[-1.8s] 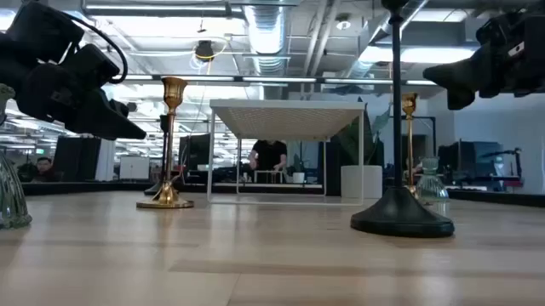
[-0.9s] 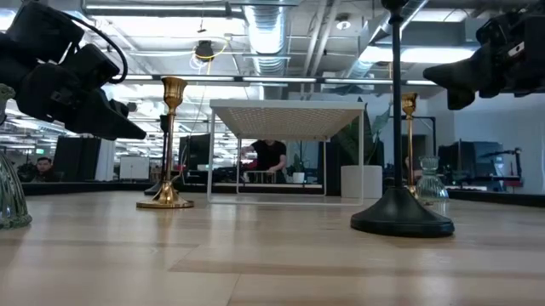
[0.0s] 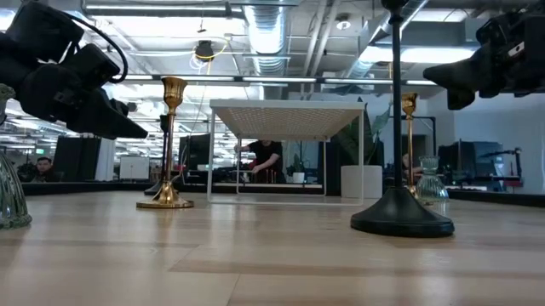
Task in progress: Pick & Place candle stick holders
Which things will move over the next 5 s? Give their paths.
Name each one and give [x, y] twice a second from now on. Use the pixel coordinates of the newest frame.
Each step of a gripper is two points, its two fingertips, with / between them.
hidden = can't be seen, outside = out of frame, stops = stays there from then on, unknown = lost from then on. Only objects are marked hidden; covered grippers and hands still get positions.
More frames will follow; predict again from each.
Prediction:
robot's left gripper: [146, 137]/[144, 137] [148, 132]/[148, 130] [159, 104]/[159, 101] [161, 98]/[161, 95] [167, 69]/[167, 69] [183, 43]/[183, 43] [159, 54]/[159, 54] [143, 97]/[143, 97] [137, 143]/[137, 143] [150, 138]/[150, 138] [155, 138]/[156, 137]
robot's right gripper: [424, 74]/[424, 74] [424, 74]/[424, 74] [424, 72]/[424, 72] [424, 70]/[424, 70] [426, 42]/[426, 42] [434, 19]/[434, 19] [419, 14]/[419, 14] outside outside outside outside

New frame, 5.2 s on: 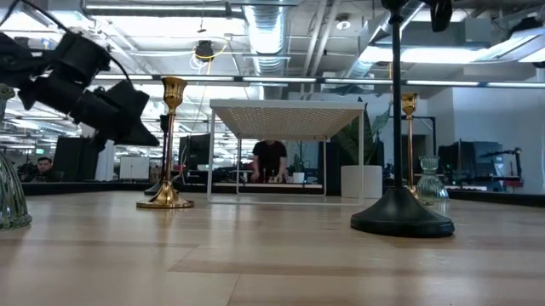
short black candlestick holder: [163, 156] [163, 156] [163, 156] [163, 156] [163, 156] [176, 145] [187, 127] [195, 80] [238, 69] [264, 76] [266, 89]
robot's left gripper: [157, 148]/[157, 148] [161, 154]/[170, 149] [158, 155]/[171, 150] [161, 140]/[174, 135] [167, 144]/[173, 142] [172, 143]/[174, 142] [198, 124]/[199, 123] [202, 67]/[203, 67] [245, 54]/[246, 54] [271, 65]/[272, 64] [274, 81]/[275, 81]

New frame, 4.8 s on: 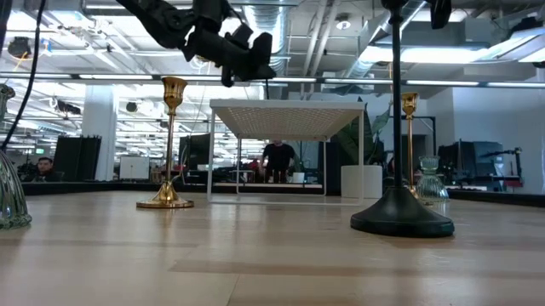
robot's left gripper: [274, 75]/[275, 75] [274, 85]/[275, 84] [272, 85]/[277, 83] [269, 83]/[279, 78] [252, 63]/[261, 57] [247, 15]/[249, 11] outside outside [193, 14]/[193, 14] [189, 28]/[189, 27] [193, 12]/[193, 11]

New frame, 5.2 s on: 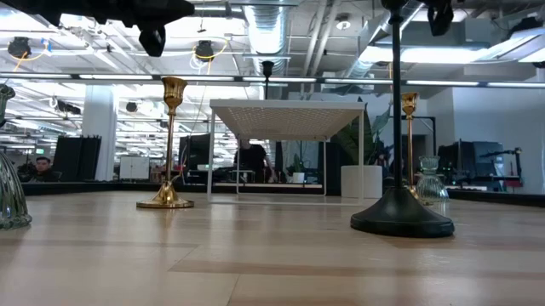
tall black candlestick holder: [399, 116] [399, 116] [399, 116] [399, 116] [399, 116] [399, 116] [395, 109] [379, 75] [359, 48] [336, 26] [313, 3]
robot's left gripper: [193, 11]/[193, 10] [194, 10]/[193, 9] [194, 9]/[194, 9] [194, 8]/[194, 8] [194, 8]/[194, 8] [194, 8]/[194, 7] [194, 8]/[194, 7] [194, 8]/[194, 7] [194, 8]/[194, 8] [198, 16]/[197, 15] [202, 27]/[202, 27]
robot's right gripper: outside outside outside outside [476, 56]/[476, 56] [415, 92]/[413, 102] [385, 59]/[382, 96] [374, 56]/[374, 59] outside outside outside

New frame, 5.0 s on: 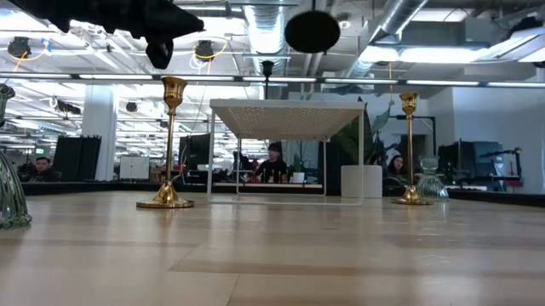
tall black candlestick holder: [313, 3] [311, 28] [307, 50] [301, 68] [296, 85] [299, 89] stops
robot's right gripper: outside [305, 19]/[305, 19] [307, 32]/[307, 32] [297, 59]/[297, 59] [290, 79]/[290, 79] [293, 84]/[293, 84] [291, 83]/[291, 83] [290, 83]/[292, 85] [295, 69]/[299, 71] [306, 74]/[314, 81] [326, 36]/[329, 44]

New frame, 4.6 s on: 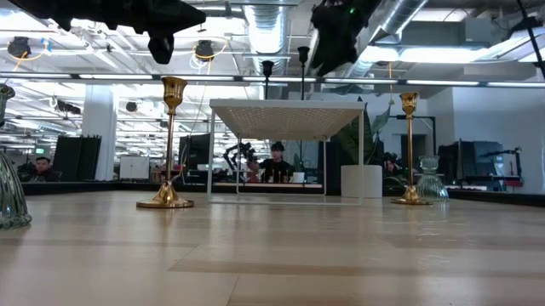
gold candlestick holder: [410, 149] [410, 149] [410, 149] [410, 149] [410, 149] [410, 149] [410, 149] [410, 149] [410, 149] [405, 133] [398, 115]
robot's right gripper: [312, 68]/[318, 75] [339, 34]/[341, 38] [382, 24]/[382, 24] [415, 51]/[415, 51] [436, 89]/[436, 89] [438, 124]/[438, 124] [444, 140]/[444, 140] [416, 131]/[423, 133] [396, 126]/[414, 131] [395, 128]/[408, 131] [395, 127]/[396, 127]

